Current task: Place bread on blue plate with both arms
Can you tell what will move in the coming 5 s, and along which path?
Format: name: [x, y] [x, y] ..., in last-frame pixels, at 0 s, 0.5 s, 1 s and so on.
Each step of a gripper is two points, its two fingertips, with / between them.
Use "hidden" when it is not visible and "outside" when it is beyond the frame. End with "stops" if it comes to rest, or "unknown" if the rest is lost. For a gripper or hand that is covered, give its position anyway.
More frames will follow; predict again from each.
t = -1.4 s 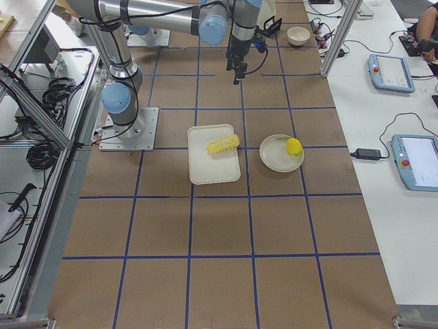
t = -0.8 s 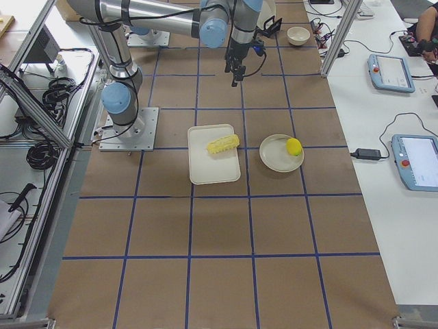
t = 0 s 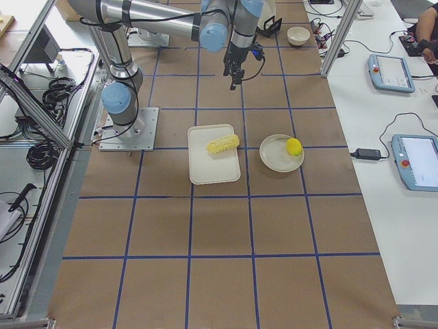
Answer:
robot's left gripper: outside outside outside outside [240, 1]/[240, 2] outside/[241, 0] outside outside outside [227, 2]/[227, 2] [236, 29]/[236, 29]

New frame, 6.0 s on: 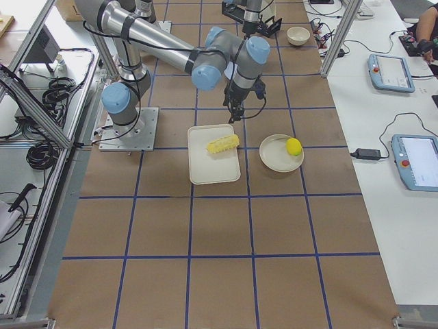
yellow ridged bread: [223, 144] [223, 144] [223, 144] [223, 144] [221, 142] [219, 137] [218, 124] [227, 99] [236, 75] [240, 71] [240, 78]
robot's left gripper: [243, 55]/[243, 56] [242, 58]/[242, 58] [243, 41]/[243, 46] [235, 8]/[234, 16] outside outside outside outside stops
robot's right gripper: [225, 105]/[230, 121] [223, 130]/[228, 147] [218, 132]/[223, 148] [217, 134]/[222, 150] [220, 139]/[225, 153] [216, 135]/[219, 142] [219, 106]/[220, 108] [233, 69]/[234, 71] [238, 66]/[238, 67] [238, 64]/[241, 73] [245, 64]/[249, 76]

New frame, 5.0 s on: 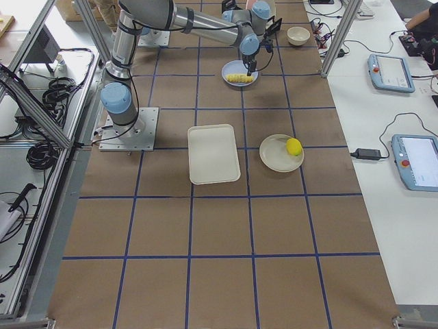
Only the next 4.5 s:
robot's right gripper: [245, 64]/[249, 76] [251, 66]/[254, 78] [243, 63]/[245, 76] [230, 62]/[232, 76] [227, 60]/[227, 74] [226, 53]/[226, 67] [225, 53]/[226, 68] stops

